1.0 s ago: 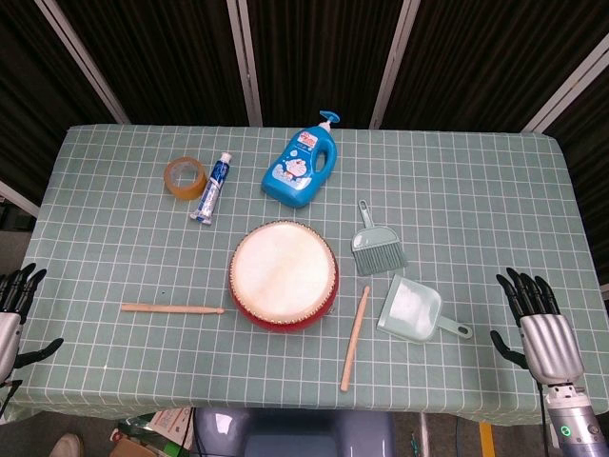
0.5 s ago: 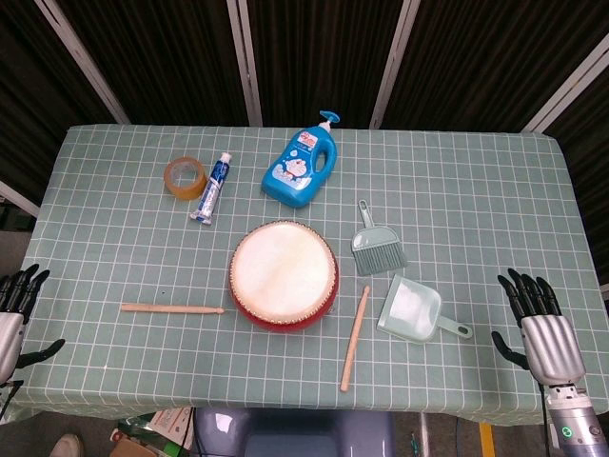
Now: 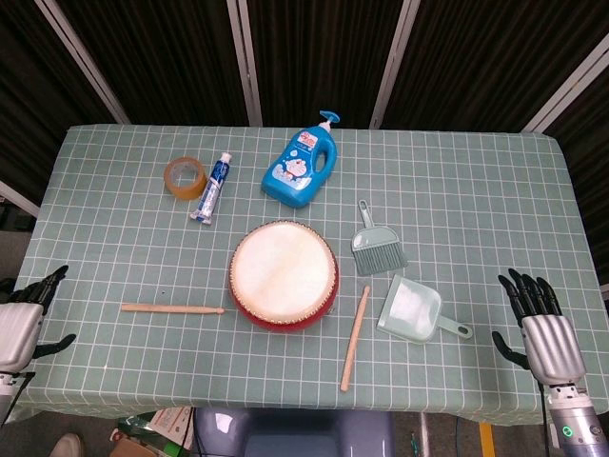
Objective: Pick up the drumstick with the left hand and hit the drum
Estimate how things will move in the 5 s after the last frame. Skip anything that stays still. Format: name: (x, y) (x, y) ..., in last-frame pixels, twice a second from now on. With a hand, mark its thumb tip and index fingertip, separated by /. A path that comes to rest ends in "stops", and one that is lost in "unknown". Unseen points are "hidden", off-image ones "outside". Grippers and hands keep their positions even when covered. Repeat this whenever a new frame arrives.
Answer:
wooden drumstick: (172, 308) (172, 308) (172, 308) (172, 308) (173, 308) (173, 309) (173, 308) (164, 295) (175, 274) (248, 228) (252, 251)
left robot hand: (74, 336)/(67, 267) (111, 310)/(114, 293) (133, 308)/(135, 294) (149, 311)/(151, 300) (153, 311)/(155, 302) (154, 311)/(155, 303) (152, 309)/(153, 300) (140, 297)/(141, 287) (152, 276)/(152, 266) (221, 227)/(222, 216) (229, 245)/(231, 235)

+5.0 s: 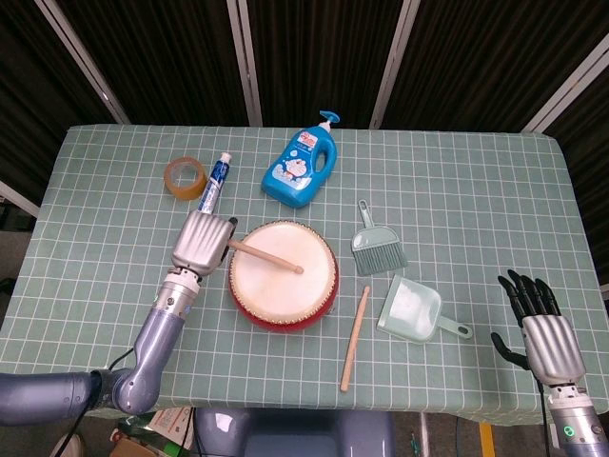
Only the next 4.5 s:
wooden drumstick: (252, 251) (236, 267) (269, 211) (237, 255) (207, 268) (180, 273) (159, 300) (154, 309) (187, 302) (187, 300)
left robot hand: (229, 245)/(231, 235) (211, 264)/(213, 254) (238, 208)/(239, 197) (212, 252)/(213, 243) (182, 267)/(184, 257) (159, 274)/(159, 265) (145, 302)/(146, 293) (155, 313)/(156, 304) (150, 321)/(157, 274) (118, 322)/(115, 258)

